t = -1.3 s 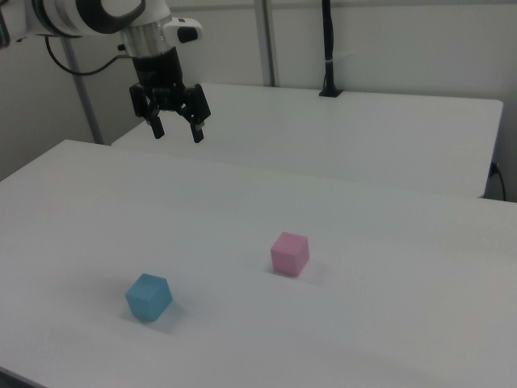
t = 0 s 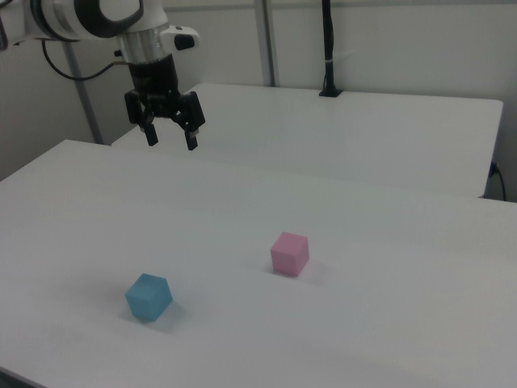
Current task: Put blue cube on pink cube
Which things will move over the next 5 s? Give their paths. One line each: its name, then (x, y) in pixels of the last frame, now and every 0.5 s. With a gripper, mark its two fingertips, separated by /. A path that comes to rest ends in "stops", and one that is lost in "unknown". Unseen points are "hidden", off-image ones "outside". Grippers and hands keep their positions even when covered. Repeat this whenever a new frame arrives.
blue cube: (149, 297) (149, 297) (149, 297) (149, 297) (149, 297) (151, 297) (152, 269) (155, 237) (162, 205) (170, 174) (203, 178)
black robot gripper: (153, 144)/(192, 148) (135, 188)/(175, 193) (117, 231)/(158, 239) (114, 266)/(153, 275) (125, 282)/(160, 291) (134, 290)/(161, 298) (135, 262)/(161, 270) (139, 228)/(165, 236) (146, 196)/(172, 204) (154, 164)/(179, 172) (188, 168)/(213, 177)

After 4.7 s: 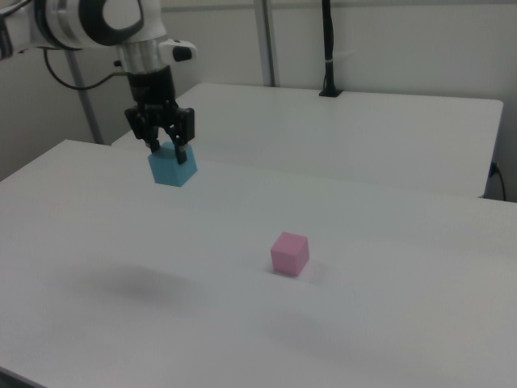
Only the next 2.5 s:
blue cube: (172, 164) (218, 185) (263, 206) (283, 218) (284, 224) (285, 230)
black robot gripper: (156, 154)/(182, 162) (202, 175)/(228, 184) (248, 195)/(274, 206) (266, 204)/(295, 214) (266, 204)/(298, 213) (265, 204)/(302, 212)

